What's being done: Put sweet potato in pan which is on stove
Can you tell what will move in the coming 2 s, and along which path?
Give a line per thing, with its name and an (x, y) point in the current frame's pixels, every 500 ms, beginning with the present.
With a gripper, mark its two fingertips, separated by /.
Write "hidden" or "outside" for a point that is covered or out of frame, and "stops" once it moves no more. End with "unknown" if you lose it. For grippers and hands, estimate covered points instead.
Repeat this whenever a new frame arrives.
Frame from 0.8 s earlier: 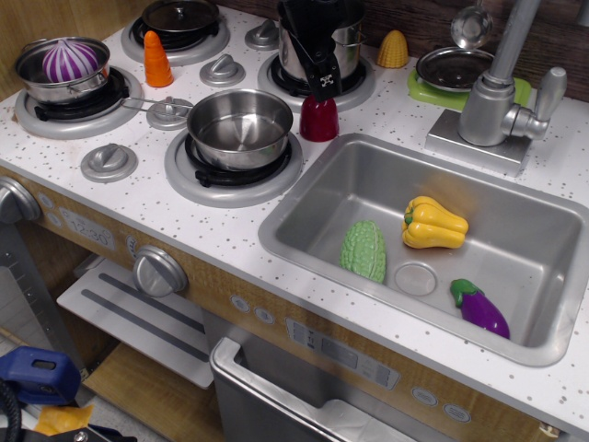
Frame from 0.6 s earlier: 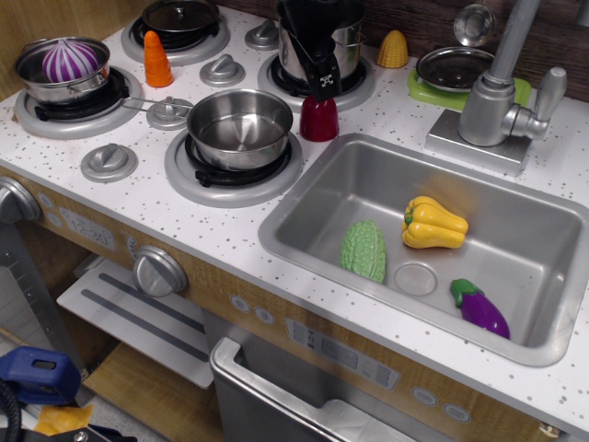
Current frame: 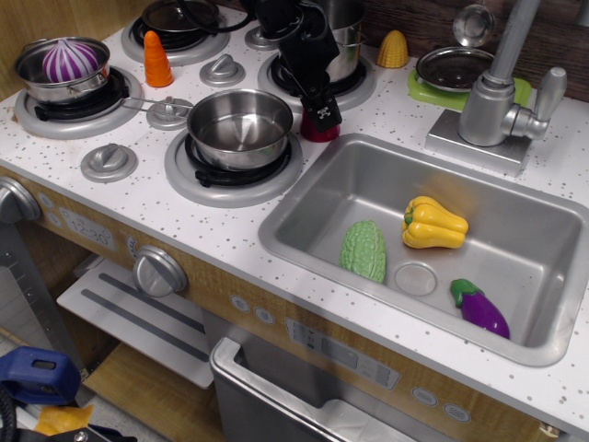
dark red toy sweet potato: (319, 118) (319, 116) (322, 108) (299, 90) (259, 66)
black robot gripper: (329, 127)/(311, 108) (330, 139)/(315, 119) (335, 131)/(319, 113) (314, 113)/(298, 97) (275, 89)/(259, 74)

